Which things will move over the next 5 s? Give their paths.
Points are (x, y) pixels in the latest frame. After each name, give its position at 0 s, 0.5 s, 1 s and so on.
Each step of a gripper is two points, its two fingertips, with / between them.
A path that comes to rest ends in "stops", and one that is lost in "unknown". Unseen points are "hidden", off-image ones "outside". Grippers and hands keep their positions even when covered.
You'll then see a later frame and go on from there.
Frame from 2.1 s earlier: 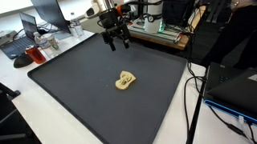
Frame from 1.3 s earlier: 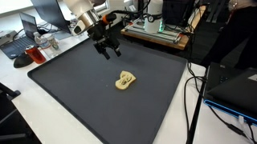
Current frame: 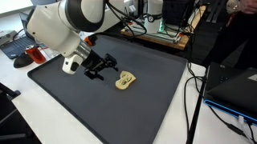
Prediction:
gripper: (103, 78)/(117, 70) (109, 83)/(122, 73) (114, 88)/(127, 77) (115, 90)/(131, 81) (113, 92)/(132, 89) (118, 83)/(137, 87) (122, 78)/(140, 85) (123, 72)/(140, 80) (130, 62)/(147, 69) (131, 58)/(148, 62) (124, 57)/(140, 58)

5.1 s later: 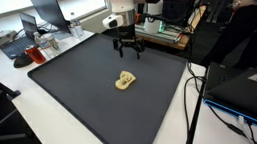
slice of bread: (126, 80) (126, 80) (126, 80) (126, 80) (124, 81) (123, 82) (124, 82) (124, 82) (127, 82) (130, 82) (131, 82)
gripper: (123, 57)/(138, 58) (121, 62)/(135, 64) (117, 68)/(131, 71) (116, 74)/(130, 79) (118, 78)/(127, 81) (121, 80)/(123, 81) (122, 80)/(123, 81) (122, 80)/(124, 81) (122, 80)/(124, 81) (118, 77)/(127, 80) (117, 72)/(132, 77)

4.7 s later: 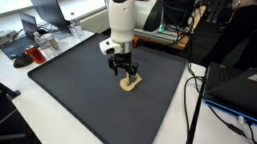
gripper: (117, 75)/(129, 79) (116, 71)/(131, 76) (109, 68)/(122, 73) (117, 70)/(133, 75) (125, 71)/(142, 75) (127, 74)/(143, 79) (131, 74)/(145, 81) (133, 75)/(145, 83) (136, 76)/(147, 85) (133, 76)/(145, 86) (124, 71)/(139, 82)

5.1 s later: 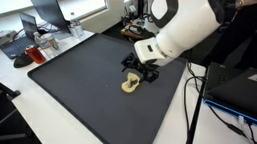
gripper: (124, 71)/(139, 81) (119, 67)/(137, 75) (117, 65)/(136, 71) (111, 64)/(127, 68) (110, 64)/(125, 66) (111, 65)/(124, 64) (112, 67)/(123, 65) (113, 70)/(123, 66) (116, 72)/(126, 68) stops

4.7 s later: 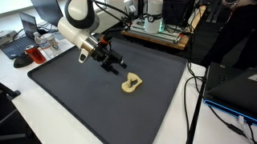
gripper: (118, 73)/(126, 68) (117, 74)/(124, 69) (117, 73)/(125, 68) (115, 66)/(124, 62) (117, 59)/(125, 56) (124, 58)/(134, 57) (131, 58)/(145, 59) (134, 58)/(149, 60) (132, 59)/(147, 62) (129, 63)/(145, 64) (130, 63)/(150, 65)

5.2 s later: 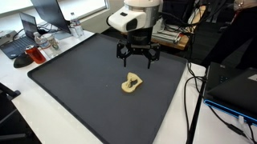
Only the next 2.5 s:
gripper: (126, 65)/(147, 67) (119, 77)/(138, 80) (116, 84)/(134, 88) (114, 86)/(132, 90) (107, 83)/(127, 89) (108, 72)/(128, 79)

